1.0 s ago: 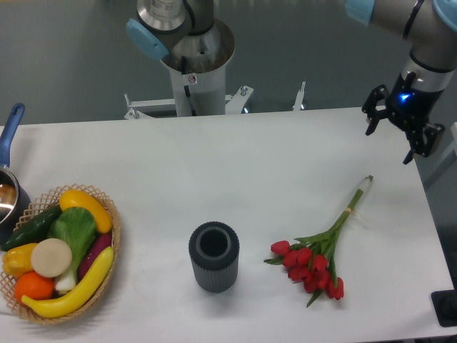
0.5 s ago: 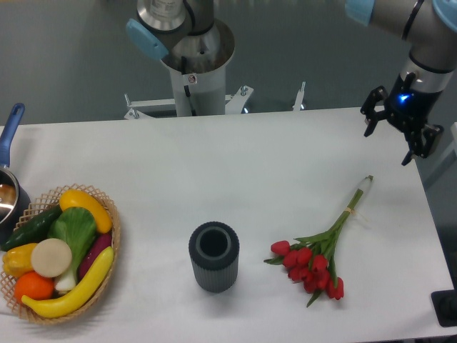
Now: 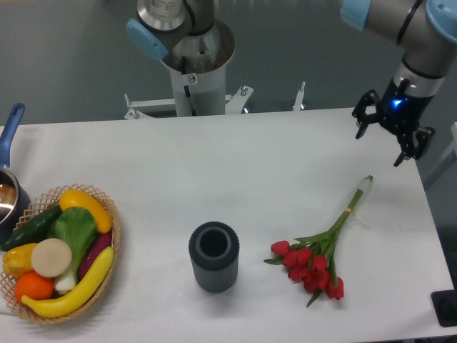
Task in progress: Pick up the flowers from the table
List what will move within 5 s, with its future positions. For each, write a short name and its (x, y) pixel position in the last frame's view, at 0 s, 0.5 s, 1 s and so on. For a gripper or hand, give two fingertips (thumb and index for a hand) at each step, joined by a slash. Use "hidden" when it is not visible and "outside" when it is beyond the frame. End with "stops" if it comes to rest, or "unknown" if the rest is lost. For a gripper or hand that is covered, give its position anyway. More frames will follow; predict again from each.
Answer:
bunch of red tulips: (319, 253) (319, 253) (319, 253) (319, 253) (319, 253) (319, 253) (320, 253) (322, 252) (324, 251) (342, 243) (363, 229)
dark gray ribbed vase: (214, 257) (214, 257) (214, 257) (214, 257) (214, 257) (214, 257) (214, 256) (212, 254) (210, 252) (199, 239) (196, 236)
human hand: outside outside outside outside outside outside outside outside (189, 294)/(230, 274) (176, 276)/(221, 261) outside
gripper: (396, 162)/(360, 138) (370, 190)/(335, 167) (365, 214)/(330, 193) (361, 225)/(328, 204) (362, 235)/(329, 214) (356, 235)/(323, 214) (345, 233)/(324, 219) (345, 229)/(336, 223) (346, 225)/(342, 223) (369, 214)/(364, 212) (374, 210)/(368, 208)

